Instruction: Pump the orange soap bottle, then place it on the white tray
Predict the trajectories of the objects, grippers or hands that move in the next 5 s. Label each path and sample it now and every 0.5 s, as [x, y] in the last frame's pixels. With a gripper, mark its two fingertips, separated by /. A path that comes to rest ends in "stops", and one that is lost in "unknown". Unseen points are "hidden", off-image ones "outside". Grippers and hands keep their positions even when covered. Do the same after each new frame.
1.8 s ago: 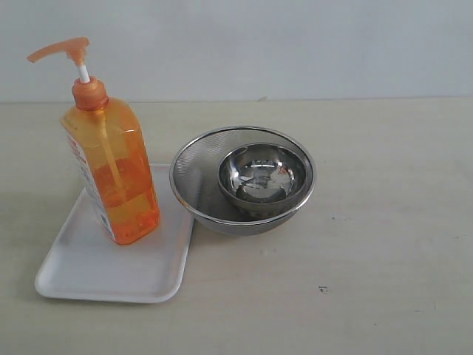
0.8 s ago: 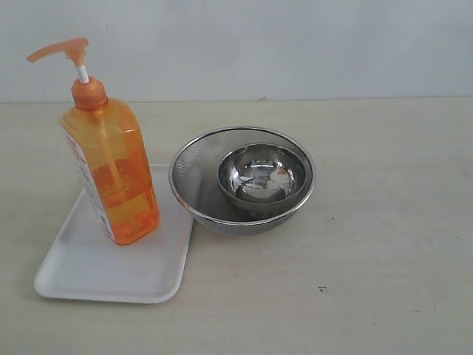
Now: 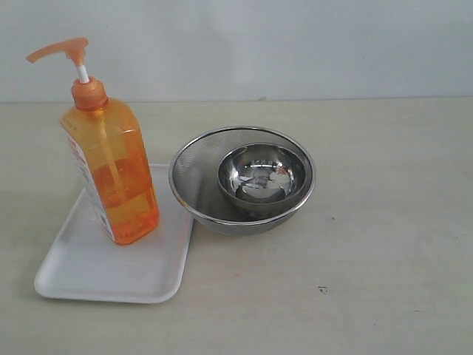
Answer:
orange soap pump bottle: [112, 160] [112, 160] [112, 160] [113, 160] [112, 160] [113, 163] [121, 174] [129, 183] stops
robot's left gripper: outside outside [18, 20]/[22, 21] [36, 43]/[40, 43] [26, 32]/[30, 32] [40, 41]/[44, 41] [75, 34]/[79, 34] [50, 29]/[54, 29] outside outside/[38, 183] [5, 168]/[82, 209]

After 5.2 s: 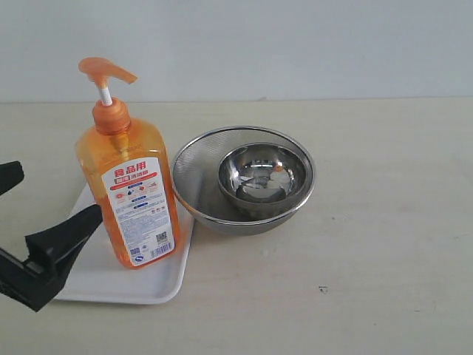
orange soap pump bottle: [129, 183] [129, 183] [129, 183] [136, 180] [139, 175] [136, 170] [133, 166] [129, 163] [122, 160] stops
steel mesh strainer: [243, 180] [243, 180] [243, 180] [248, 180] [251, 178] stops
small steel bowl: [262, 178] [262, 178] [262, 178] [266, 177] [269, 176] [271, 175] stops
robot's left gripper: [21, 170]/[95, 210] [39, 174]/[111, 207] [42, 166]/[116, 199] [103, 157]/[166, 193] [119, 152]/[179, 188] [123, 154]/[170, 181] [108, 154]/[156, 173] [101, 149]/[148, 165] [96, 143]/[142, 156] [99, 152]/[144, 162] [98, 156]/[154, 168]

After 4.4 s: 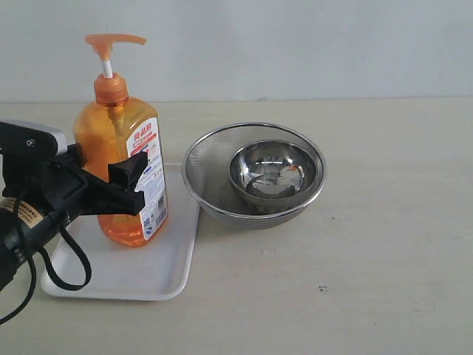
orange soap pump bottle: [120, 160] [122, 160] [124, 160] [125, 160] [125, 160] [125, 160] [125, 160] [115, 152] [111, 147] stops
robot's left gripper: [97, 149]/[143, 160] [98, 155]/[150, 167] [92, 140]/[154, 152] [94, 123]/[157, 133] [106, 143]/[165, 154] [107, 141]/[166, 152] [115, 143]/[157, 151] [104, 133]/[149, 140] [94, 129]/[139, 132] [86, 129]/[132, 129] [94, 134]/[139, 135]

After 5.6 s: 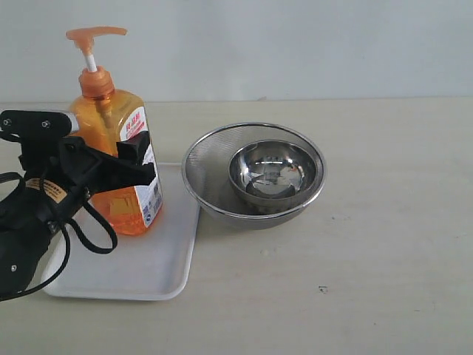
robot's left gripper: [100, 132]/[145, 137] [96, 127]/[147, 132] [86, 111]/[152, 117] [72, 97]/[143, 111] [61, 128]/[131, 150] [32, 171]/[84, 225] [20, 168]/[67, 226] [18, 166]/[64, 224] outside outside outside

